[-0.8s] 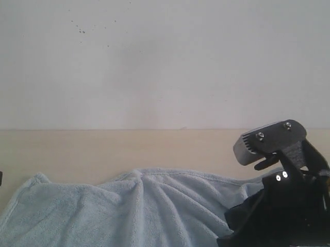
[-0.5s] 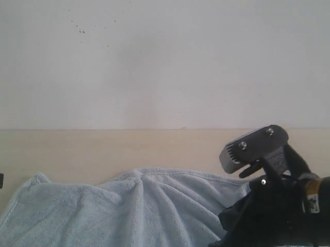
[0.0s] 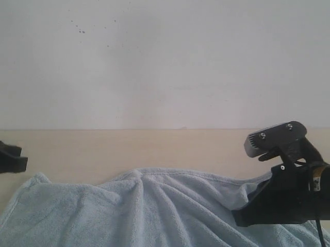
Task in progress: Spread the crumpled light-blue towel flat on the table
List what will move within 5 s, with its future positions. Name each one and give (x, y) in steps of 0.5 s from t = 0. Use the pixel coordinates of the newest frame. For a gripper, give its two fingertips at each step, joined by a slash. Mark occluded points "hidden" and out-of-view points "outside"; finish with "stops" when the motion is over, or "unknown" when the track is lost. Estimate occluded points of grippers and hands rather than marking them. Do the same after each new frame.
light-blue towel: (157, 213) (157, 213) (157, 213) (157, 213) (157, 211) (156, 210) (157, 210) (158, 209) (159, 209) (161, 208) (163, 206)
robot's left gripper: (16, 154)/(18, 155) (35, 144)/(57, 147) (36, 171)/(57, 175) (37, 176)/(57, 180) (38, 177)/(40, 178) (22, 151)/(24, 151) (14, 160)/(17, 160) (3, 109)/(30, 110) (12, 149)/(39, 148) (20, 181)/(47, 182) (19, 184)/(46, 184)
robot's right gripper: (250, 201)/(251, 200) (251, 193)/(252, 192) (247, 183)/(248, 183) (246, 179)/(247, 179) (245, 174)/(246, 173) (244, 172)/(245, 172) (246, 177)/(247, 177) (256, 172)/(257, 172) (265, 160)/(266, 160) (265, 178)/(265, 178) (302, 180)/(303, 180)

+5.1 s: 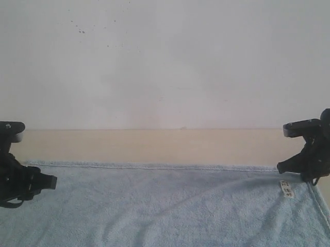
robot's left gripper: (15, 187)/(42, 188) (9, 176)/(37, 177) outside outside outside outside outside outside outside outside outside
robot's right gripper: (305, 180)/(306, 180) (292, 138)/(293, 138) (324, 150)/(325, 150) (317, 163)/(318, 163) (327, 178)/(328, 178) outside outside outside stops

